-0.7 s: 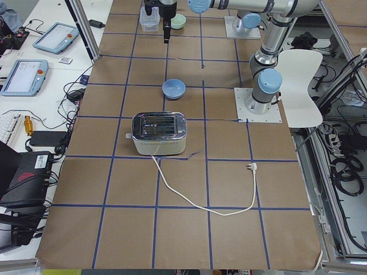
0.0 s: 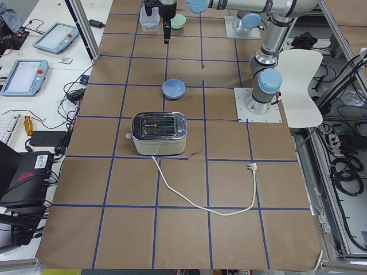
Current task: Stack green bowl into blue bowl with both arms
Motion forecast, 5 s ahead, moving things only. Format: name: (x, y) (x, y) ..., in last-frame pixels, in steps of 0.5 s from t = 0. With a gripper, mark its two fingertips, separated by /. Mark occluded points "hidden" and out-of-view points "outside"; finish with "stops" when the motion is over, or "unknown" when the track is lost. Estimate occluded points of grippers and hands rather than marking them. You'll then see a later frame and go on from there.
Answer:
blue bowl: (174, 89) (174, 89) (174, 89) (174, 89) (174, 89) (174, 89) (174, 87) (174, 85) (173, 78) (171, 59) (172, 55)
left gripper: (166, 44)/(166, 40) (165, 43)/(165, 39) (166, 44)/(166, 40) (166, 46)/(166, 41) (168, 56)/(168, 51) (169, 66)/(169, 61) (170, 75)/(170, 71) (171, 85)/(171, 82) (172, 87)/(172, 84) (172, 67)/(172, 65) (173, 63)/(173, 60)

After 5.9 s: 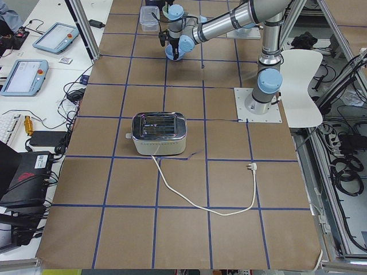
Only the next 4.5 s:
green bowl: (171, 11) (171, 21) (171, 31) (171, 40) (173, 44) (174, 48) (175, 50) stops
left gripper: (175, 60)/(175, 57) (173, 55)/(173, 52) (170, 51)/(170, 47) (168, 46)/(168, 42) (167, 47)/(167, 43) (165, 47)/(165, 43) (165, 47)/(165, 43) (166, 46)/(166, 42) stops
right gripper: (168, 16)/(169, 14) (166, 25)/(168, 23) (165, 34)/(166, 32) (163, 42)/(165, 40) (162, 42)/(164, 40) (161, 42)/(163, 40) (161, 35)/(163, 33) (163, 14)/(165, 12) outside outside

